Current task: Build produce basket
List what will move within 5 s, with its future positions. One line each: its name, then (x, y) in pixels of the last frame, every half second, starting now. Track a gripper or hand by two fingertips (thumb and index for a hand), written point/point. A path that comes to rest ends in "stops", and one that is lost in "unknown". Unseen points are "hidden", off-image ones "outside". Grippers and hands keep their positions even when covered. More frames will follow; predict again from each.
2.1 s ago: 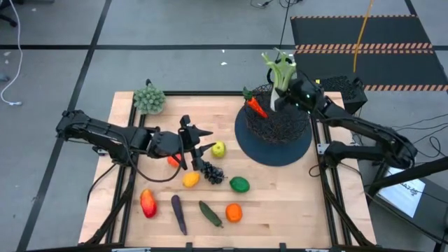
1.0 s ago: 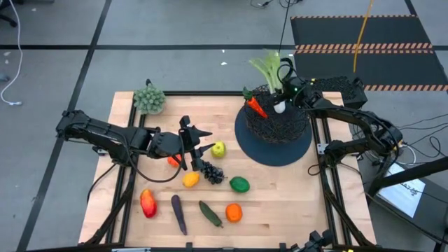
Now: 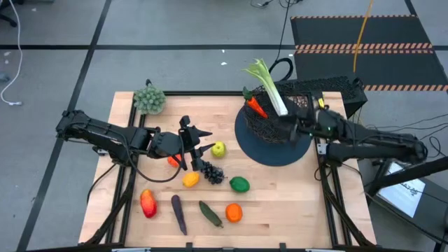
yellow lemon: (191, 179) (191, 179) (191, 179) (191, 179) hidden hidden (223, 172) (227, 175) (232, 179) (234, 181) (236, 178)
robot's left gripper: (213, 134)/(216, 144) (216, 140)/(219, 150) (205, 163)/(207, 174) (194, 170)/(200, 185) (190, 172)/(196, 186) (188, 173)/(193, 183) (208, 163)/(211, 176) (230, 169)/(230, 181) (232, 174)/(232, 185) (233, 176)/(233, 187) (237, 177)/(236, 189)
robot's right gripper: (273, 127)/(277, 118) (269, 160)/(269, 148) (268, 166)/(267, 154) (268, 166)/(267, 154) (268, 166)/(267, 154) (267, 166)/(266, 154) (256, 169)/(255, 156) (250, 183)/(248, 167) (241, 188)/(239, 173) (233, 191)/(230, 177) (233, 190)/(230, 179)

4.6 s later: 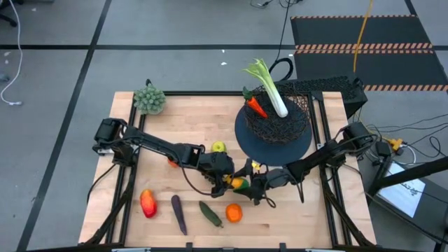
yellow lemon: (234, 181) (237, 177) (239, 173) (254, 148) (281, 118) (280, 130) (271, 130) (274, 132) stops
robot's left gripper: (234, 176)/(233, 187) (238, 175)/(238, 189) (225, 157)/(228, 174) (208, 148)/(214, 161) (209, 151)/(214, 164) (208, 151)/(213, 163) (185, 154)/(190, 164) (177, 154)/(183, 167) (166, 152)/(178, 163) stops
robot's right gripper: (233, 191)/(230, 177) (233, 190)/(231, 179) (233, 185)/(232, 173) (251, 152)/(254, 141) (276, 122)/(283, 114) (275, 125)/(284, 116) (268, 143)/(272, 129) (259, 159)/(262, 143) stops

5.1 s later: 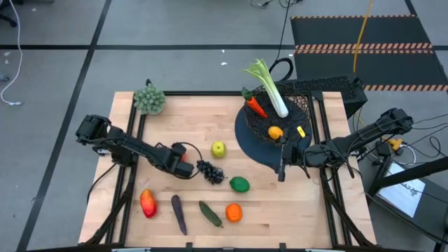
red bell pepper: (178, 157) (201, 154) (223, 150) (229, 149) (235, 147) (239, 147) (240, 148) (238, 155) (242, 157) (258, 149) (258, 149)
robot's left gripper: (169, 154)/(179, 162) (187, 150)/(195, 162) (219, 144)/(222, 159) (225, 142)/(228, 157) (231, 140)/(235, 155) (235, 142)/(240, 157) (237, 144)/(242, 159) (231, 141)/(237, 161) (216, 140)/(221, 157) (222, 145)/(225, 162) (223, 147)/(226, 162)
robot's right gripper: (259, 160)/(261, 144) (258, 160)/(261, 144) (247, 164)/(250, 147) (242, 163)/(247, 143) (240, 161)/(246, 141) (240, 158)/(247, 139) (241, 157)/(247, 141) (241, 157)/(247, 140) (243, 151)/(250, 136) (253, 173)/(256, 159) (262, 171)/(267, 157)

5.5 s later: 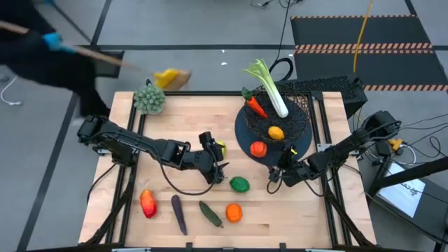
red bell pepper: (258, 149) (258, 149) (256, 148) (255, 150) (257, 157) (256, 157) (256, 157) (256, 157) (254, 158) (251, 160) (251, 157)
blue-gloved hand: (62, 42)/(74, 51) (111, 9)/(115, 16) (139, 0)/(141, 2) outside (199, 5)/(204, 11) outside outside outside outside outside outside
robot's left gripper: (225, 147)/(229, 162) (238, 142)/(242, 155) (246, 144)/(248, 154) (251, 156)/(251, 165) (248, 149)/(249, 159) (248, 149)/(250, 159) (250, 153)/(251, 163) (251, 156)/(252, 165) (250, 157)/(251, 167) (239, 151)/(239, 161) (230, 147)/(231, 157)
robot's right gripper: (262, 162)/(269, 150) (263, 160)/(269, 148) (261, 162)/(267, 150) (261, 162)/(267, 151) (260, 168)/(265, 156) (261, 174)/(265, 162) (260, 169)/(266, 155) (255, 168)/(263, 153) (253, 166)/(260, 155) (252, 168)/(257, 157) (251, 169)/(254, 156)

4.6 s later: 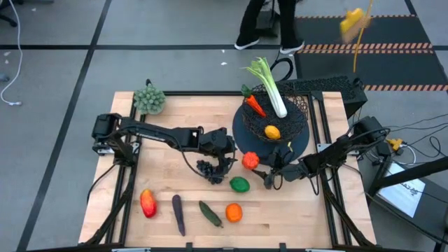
red bell pepper: (251, 160) (251, 156) (272, 127) (283, 114) (283, 115) (280, 118) stops
robot's left gripper: (237, 150)/(237, 161) (230, 147)/(231, 158) (229, 149)/(230, 160) (229, 149)/(230, 160) (229, 149)/(230, 160) (228, 151)/(229, 161) (220, 151)/(221, 163) (213, 139)/(219, 155) (213, 140)/(218, 154) (219, 141)/(223, 151) (219, 141)/(224, 156)
robot's right gripper: (252, 170)/(256, 158) (253, 166)/(256, 153) (270, 137)/(279, 126) (278, 118)/(289, 110) (278, 123)/(290, 115) (270, 136)/(279, 125) (269, 150)/(273, 137) stops

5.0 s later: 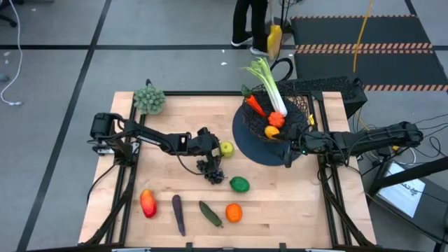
red bell pepper: (277, 120) (277, 120) (277, 120) (277, 120) (277, 120) (277, 120) (280, 121) (286, 124) stops
green apple: (226, 149) (230, 146) (234, 143) (248, 122) (254, 111) (255, 111) (262, 113) (273, 115) stops
robot's left gripper: (219, 141)/(224, 156) (224, 140)/(229, 155) (233, 137)/(237, 151) (249, 116)/(253, 131) (249, 101)/(256, 115) (253, 105)/(259, 119) (251, 103)/(259, 120) (233, 112)/(239, 127) (216, 146)/(220, 158) (210, 159)/(215, 171) (212, 161)/(216, 173)
robot's right gripper: (268, 149)/(272, 136) (268, 149)/(272, 136) (268, 149)/(272, 136) (272, 150)/(274, 136) (273, 149)/(276, 135) (274, 149)/(276, 135) (274, 148)/(277, 134) (274, 149)/(277, 135) (264, 162)/(266, 148) (250, 190)/(251, 173) (241, 195)/(243, 176)

